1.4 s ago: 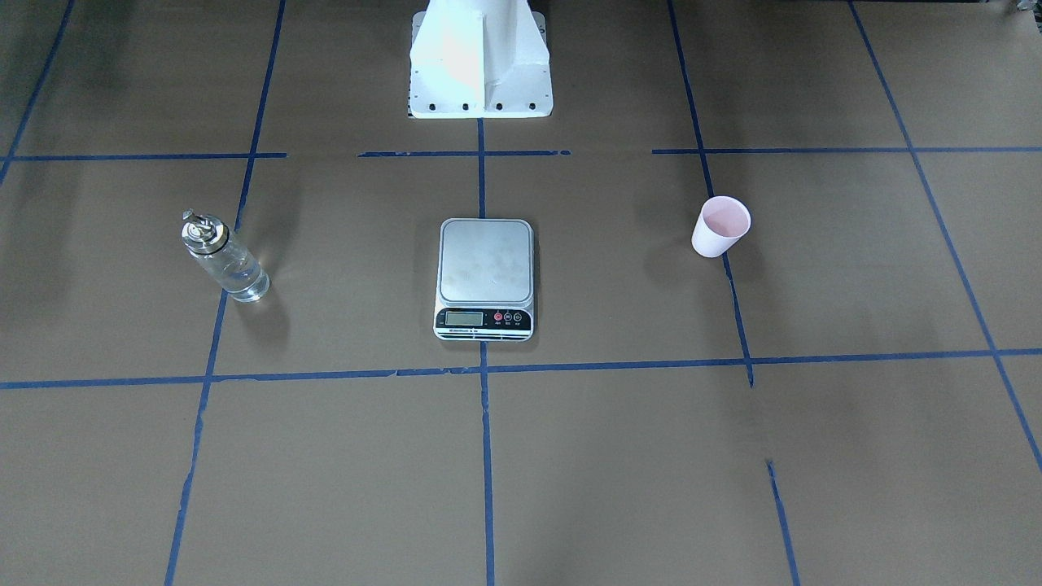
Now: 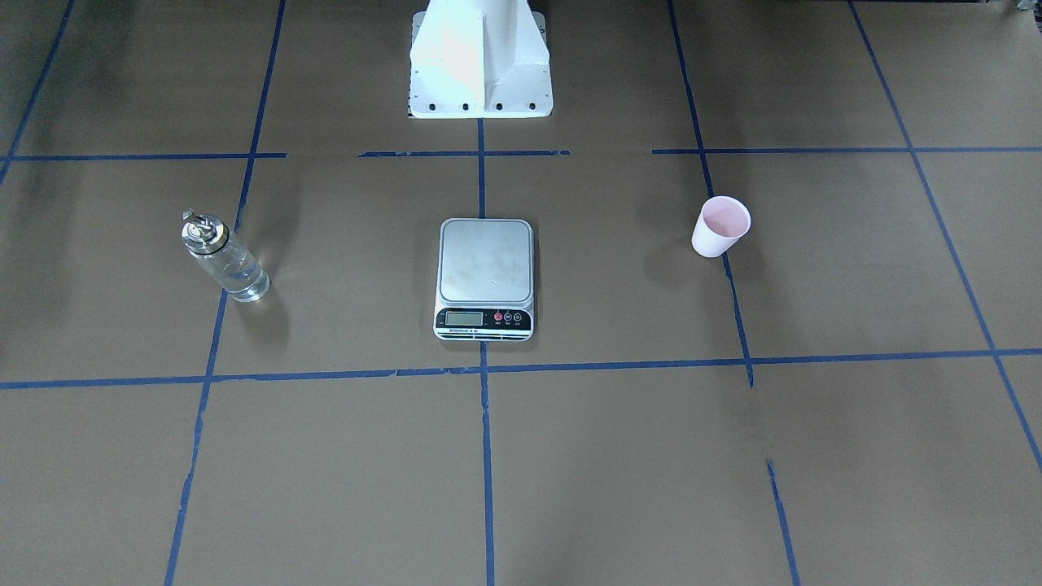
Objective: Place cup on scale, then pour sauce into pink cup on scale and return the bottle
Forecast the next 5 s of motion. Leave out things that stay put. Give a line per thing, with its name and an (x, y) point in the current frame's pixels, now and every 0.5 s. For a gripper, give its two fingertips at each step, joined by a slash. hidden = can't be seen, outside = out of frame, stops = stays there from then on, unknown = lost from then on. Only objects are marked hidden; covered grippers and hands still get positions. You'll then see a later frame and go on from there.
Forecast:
pink cup: (720, 226) (720, 226) (720, 226) (720, 226) (720, 226) (720, 226) (720, 226) (718, 225) (714, 223) (687, 218) (620, 224)
robot's left gripper: outside outside outside outside (1003, 200)/(942, 170) (892, 221)/(841, 207) (800, 227)/(768, 223) (764, 231)/(735, 229) (738, 226)/(730, 225) (720, 218)/(719, 218) (622, 222)/(620, 222)

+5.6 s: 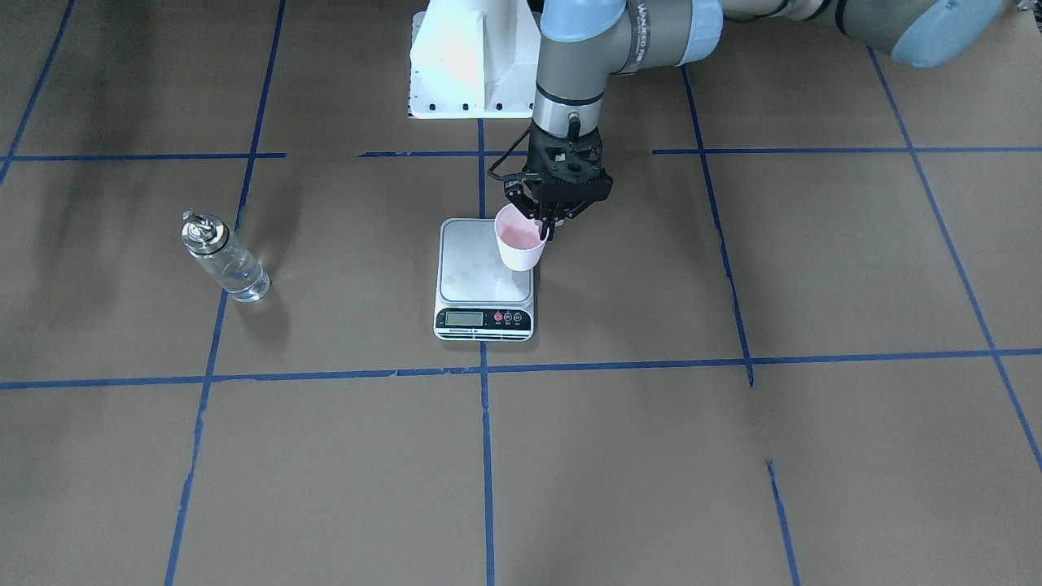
pink cup: (519, 238) (510, 243) (501, 248) stops
robot's left gripper: (545, 238)/(543, 238) (518, 251)/(515, 251) (519, 248)/(503, 248) (550, 242)/(514, 241) (700, 203)/(632, 186) (973, 214)/(890, 195) outside outside outside stops
robot's right gripper: outside outside outside outside (3, 243)/outside (133, 200)/(68, 222) (249, 164)/(180, 177) (268, 173)/(203, 183) (259, 223)/(199, 235) (264, 258)/(205, 270) (258, 272)/(197, 283)

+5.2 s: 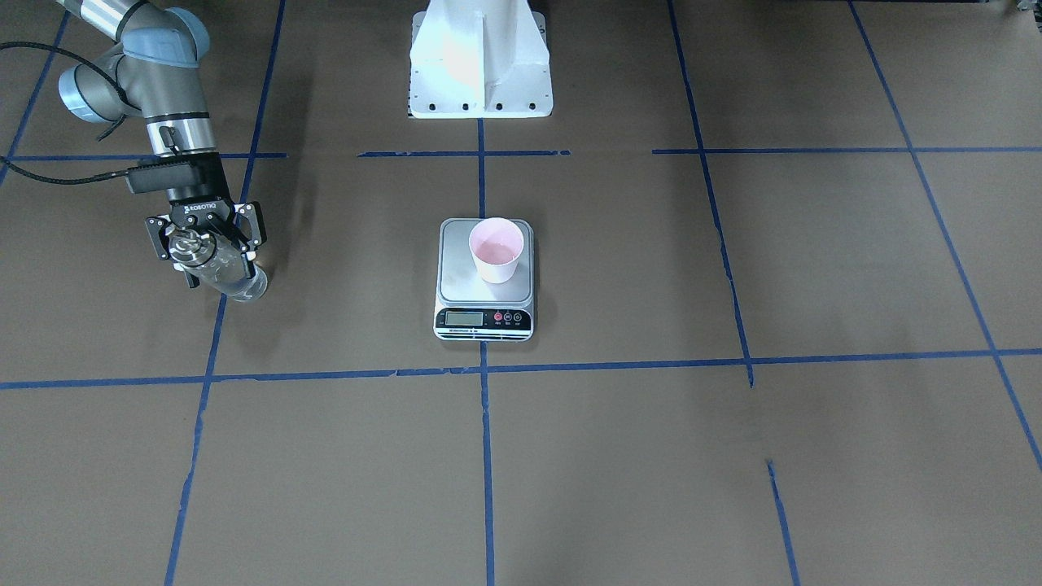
clear glass bottle with metal spout: (221, 265) (223, 261) (229, 258) (287, 267) (316, 266) (322, 265) (331, 263) (345, 253) (358, 253) (369, 262) (378, 270)
robot's right gripper: (251, 277)/(193, 286) (240, 280)/(195, 287) (256, 273)/(210, 281) (316, 284)/(268, 291) (344, 288)/(293, 290) (347, 287)/(296, 291) (356, 285)/(306, 289) (361, 277)/(317, 275) (371, 266)/(336, 257) (376, 282)/(349, 272) (382, 296)/(362, 282)

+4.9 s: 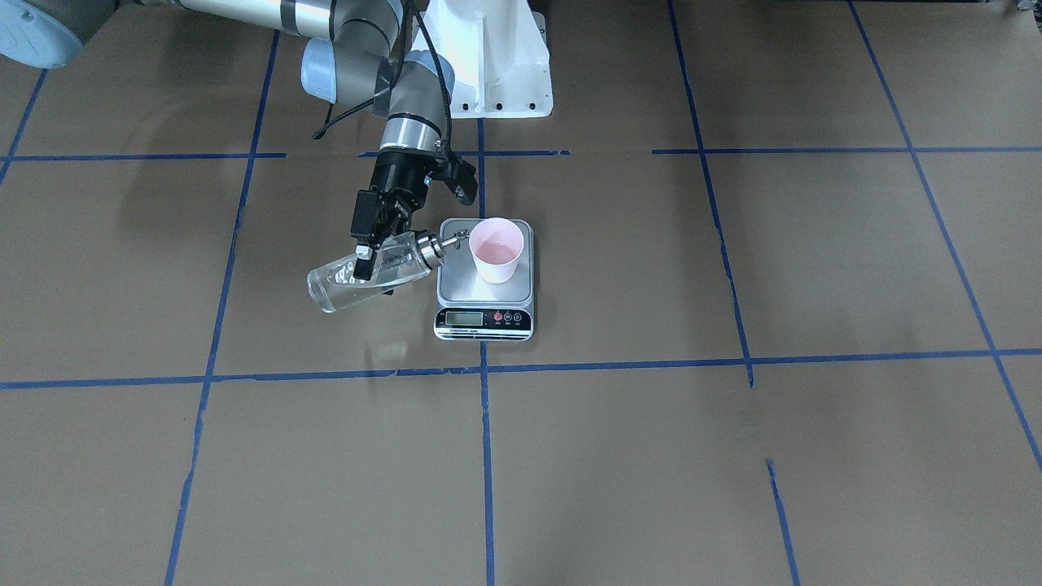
clear glass bottle with metal spout: (378, 270) (382, 265) (386, 260) (388, 255) (391, 249) stops
robot's right gripper: (383, 294)/(362, 280) (380, 296)/(368, 278) (384, 285)/(380, 264) (389, 274)/(391, 251) stops

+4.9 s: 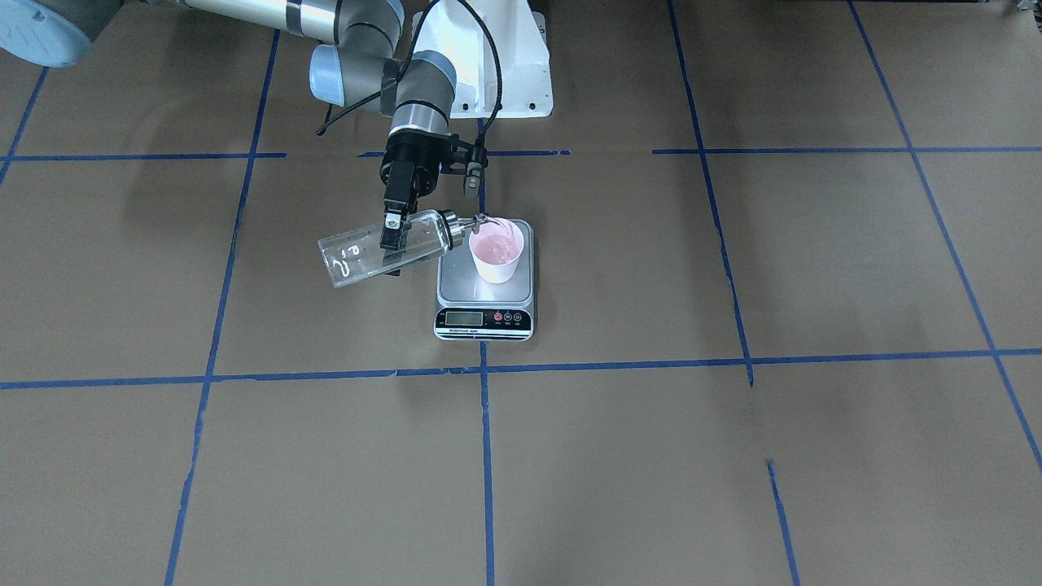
clear glass bottle with metal spout: (392, 247) (397, 241) (391, 235) (363, 227) (336, 220) (308, 219) (281, 232) (257, 243) (254, 246) (251, 250) (245, 253)
robot's right gripper: (390, 274)/(388, 250) (404, 270)/(388, 252) (412, 254)/(375, 247) (407, 229)/(358, 230) (379, 225)/(328, 230) (338, 241)/(289, 242) (306, 254)/(260, 253) (283, 264)/(238, 266) (278, 270)/(232, 271) stops

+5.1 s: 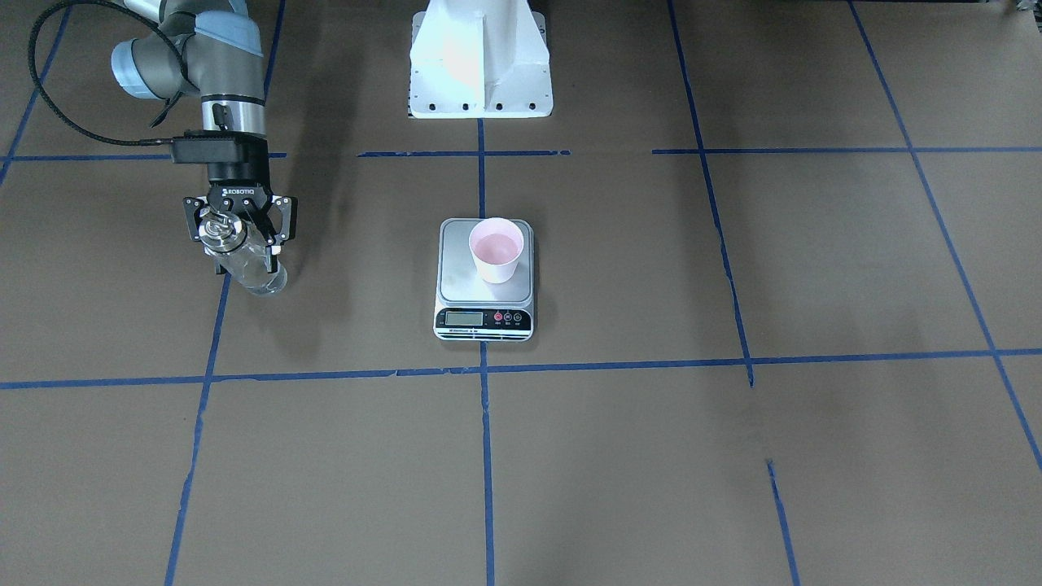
robot's right gripper: (270, 274)/(225, 275) (252, 280)/(207, 279) (250, 280)/(205, 279) (250, 280)/(205, 279) (259, 275)/(196, 274) (260, 274)/(196, 273) (267, 265)/(203, 265) (275, 244)/(213, 245) (245, 228)/(180, 230) (196, 240)/(125, 241) (113, 261)/(32, 266)

